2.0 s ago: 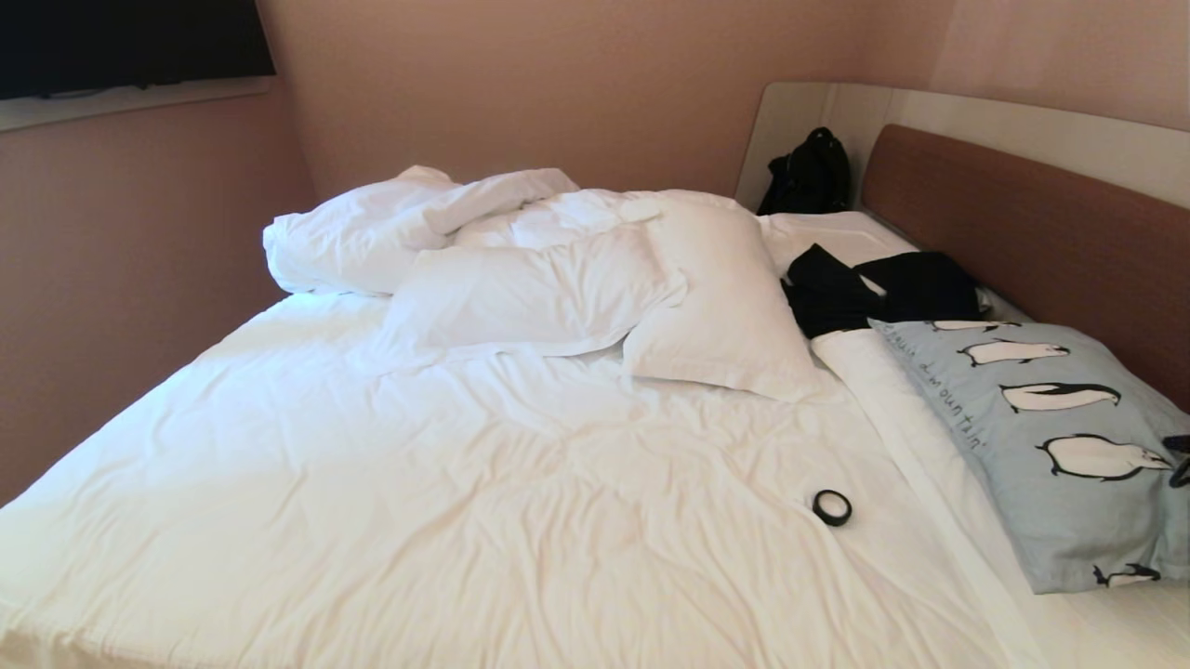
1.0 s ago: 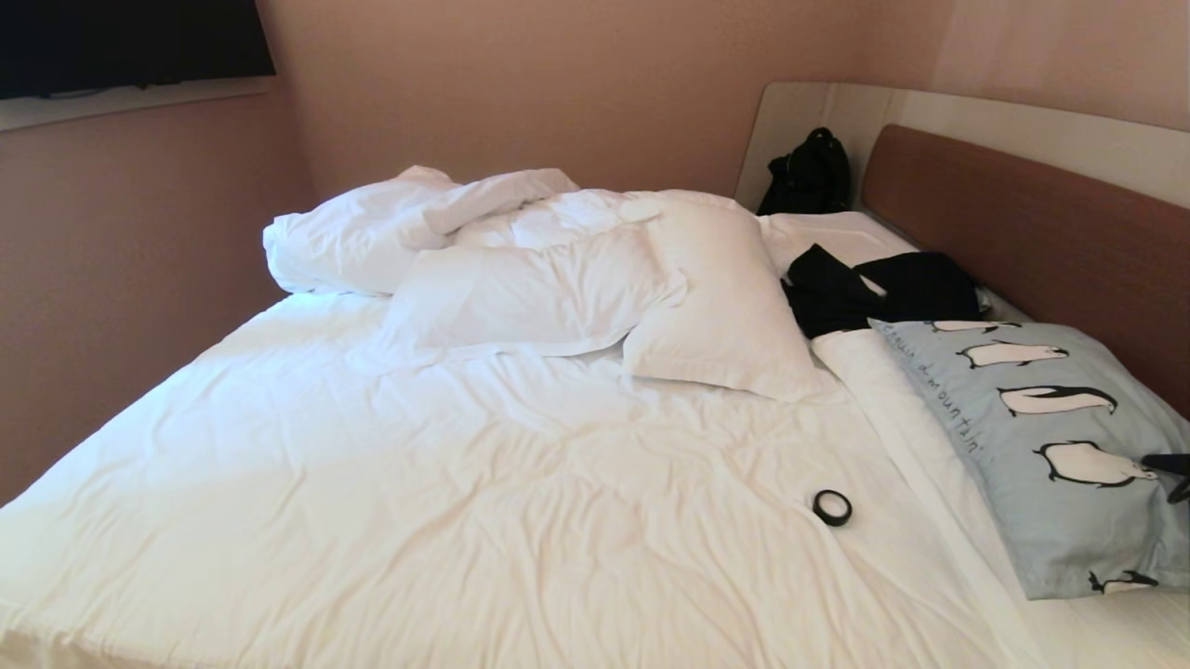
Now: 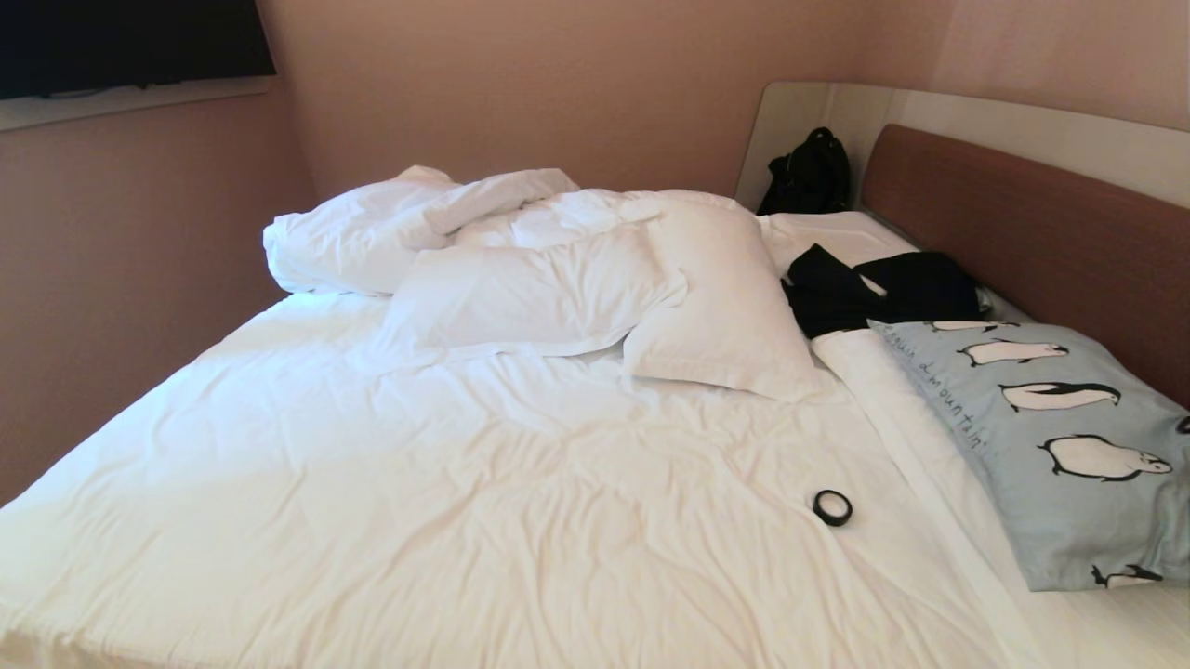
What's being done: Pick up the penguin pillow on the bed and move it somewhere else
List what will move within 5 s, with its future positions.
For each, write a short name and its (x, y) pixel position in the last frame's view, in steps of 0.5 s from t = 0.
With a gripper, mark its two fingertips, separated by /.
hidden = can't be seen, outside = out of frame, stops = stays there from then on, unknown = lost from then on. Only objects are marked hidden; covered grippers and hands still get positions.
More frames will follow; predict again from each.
blue penguin pillow: (1060, 437) (1060, 437) (1058, 440) (1058, 440) (1060, 439) (1064, 437) (1067, 435) (1072, 424) (1077, 413) (1082, 405) (1086, 396)
robot's right gripper: outside outside outside (1149, 467)/outside (1127, 485)/(1178, 506) (1142, 494)/(1159, 501) (1163, 481)/(1163, 482) (1184, 449)/(1184, 449) outside outside outside

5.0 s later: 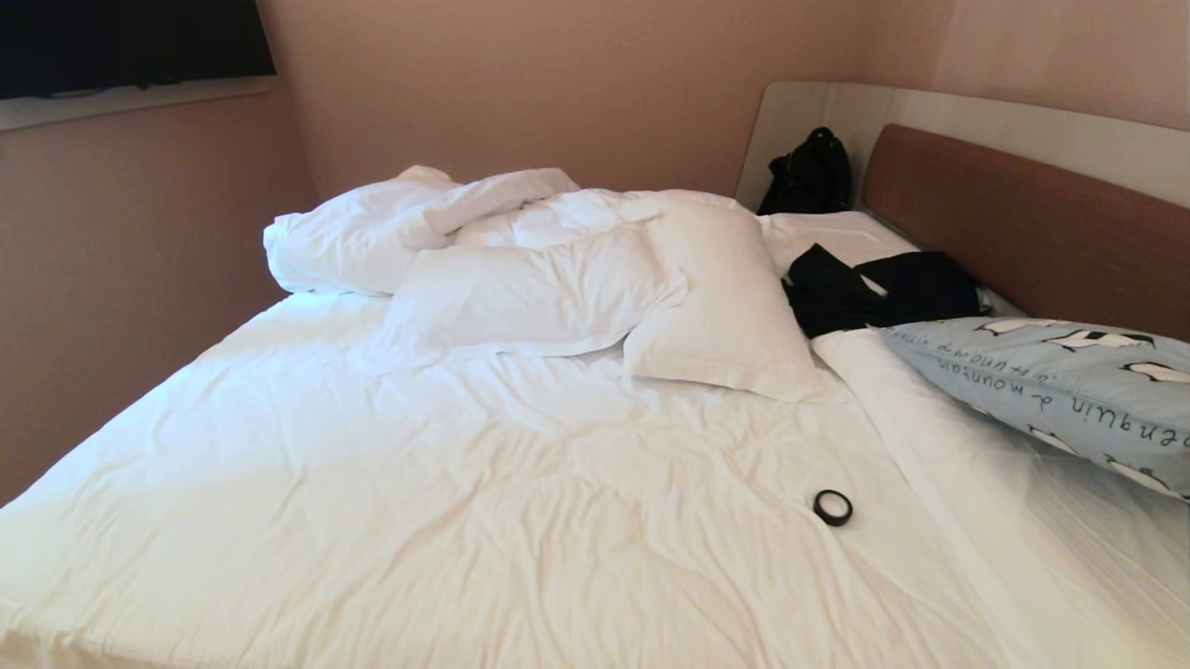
blue penguin pillow: (1086, 396) (1090, 398) (1087, 407) (1077, 417) (1077, 418) (1071, 444) stops

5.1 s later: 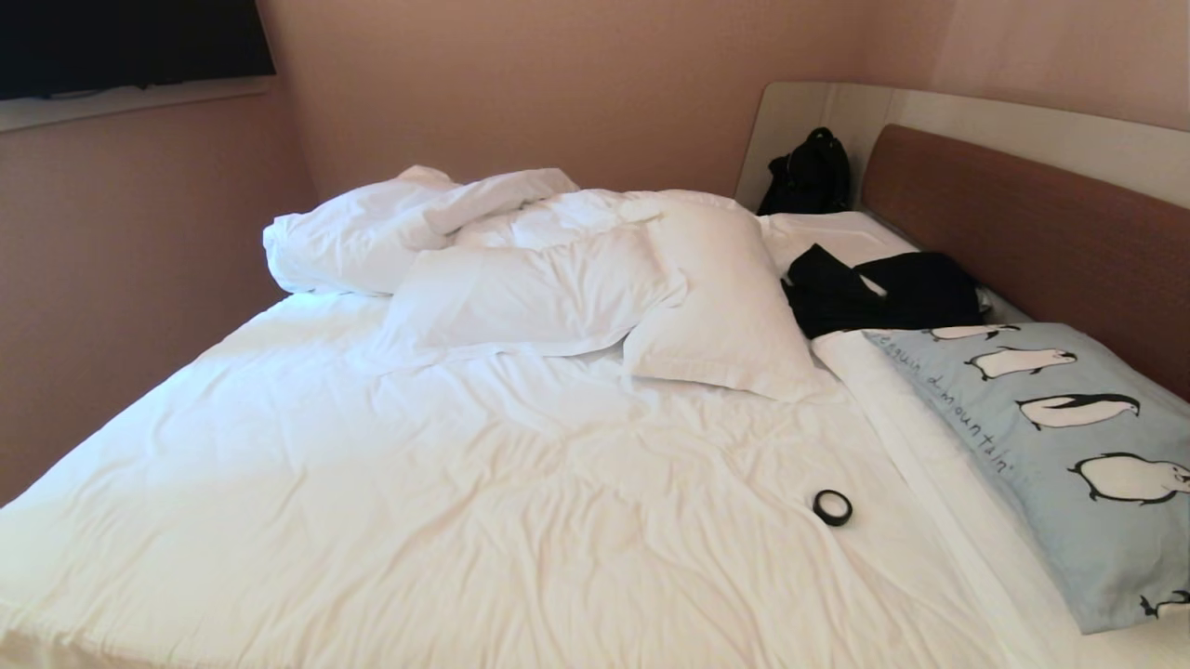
robot's right gripper: outside outside (1176, 401)/(1176, 401) (1112, 412)/(1112, 412) (1056, 423)/(1057, 423) (1104, 392)/(1104, 392) outside outside outside stops

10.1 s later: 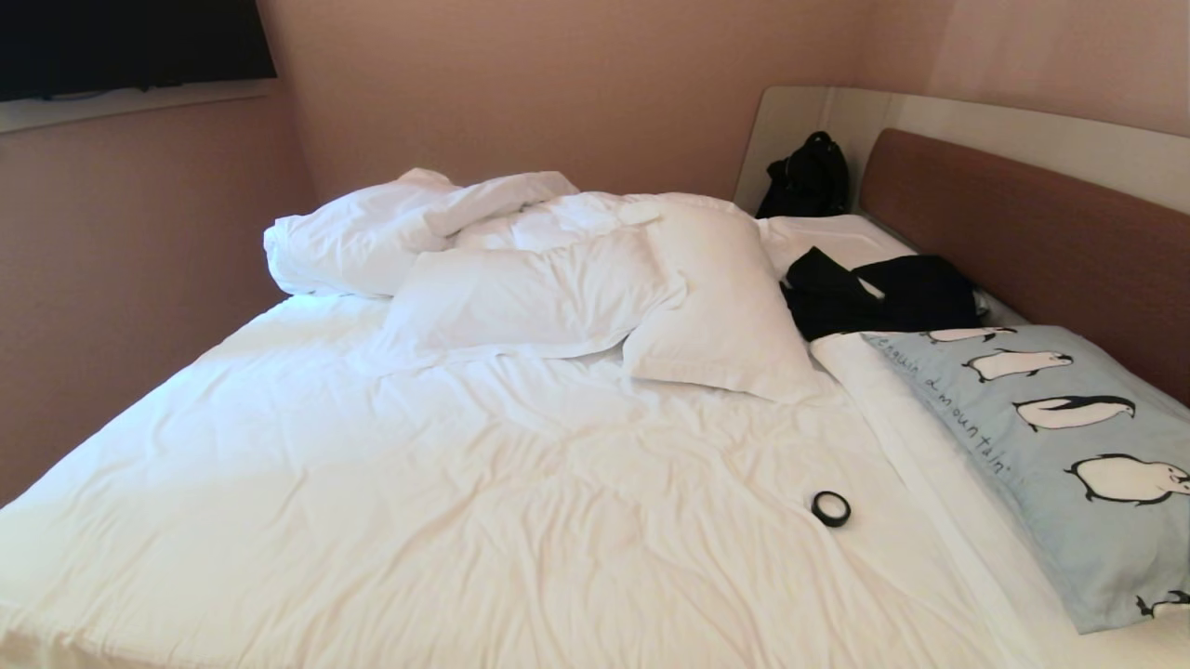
robot's right gripper: outside outside outside (1173, 471)/(1174, 471) (1099, 298)/(1100, 298) (1028, 292)/(1029, 292) (997, 341)/(997, 341) (1026, 372)/(1026, 372) (1016, 383)/(1068, 393) (1016, 400)/(1099, 407) (1007, 418)/(1095, 425)

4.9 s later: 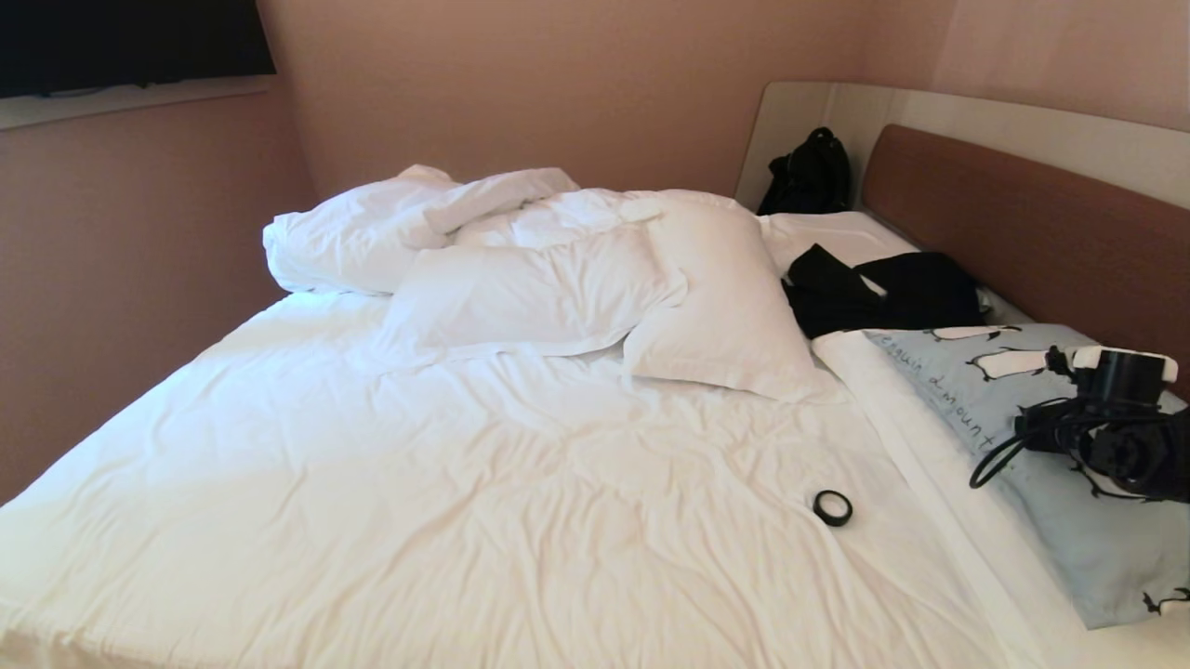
blue penguin pillow: (1073, 452) (1073, 446) (1073, 446) (1073, 446) (1074, 444) (1078, 439) (1073, 413) (1056, 364) (1041, 318) (1038, 312) (1045, 304)
robot's right gripper: (1009, 411)/(1098, 417) (1006, 437)/(1093, 446) (1004, 448)/(1090, 457) (1019, 452)/(1072, 457) (1041, 450)/(1051, 451) (1052, 417)/(1053, 418) (1072, 349)/(1073, 349) (1075, 279)/(1076, 279) (1072, 226)/(1072, 226) (1080, 213)/(1081, 213) (1093, 203)/(1094, 203)

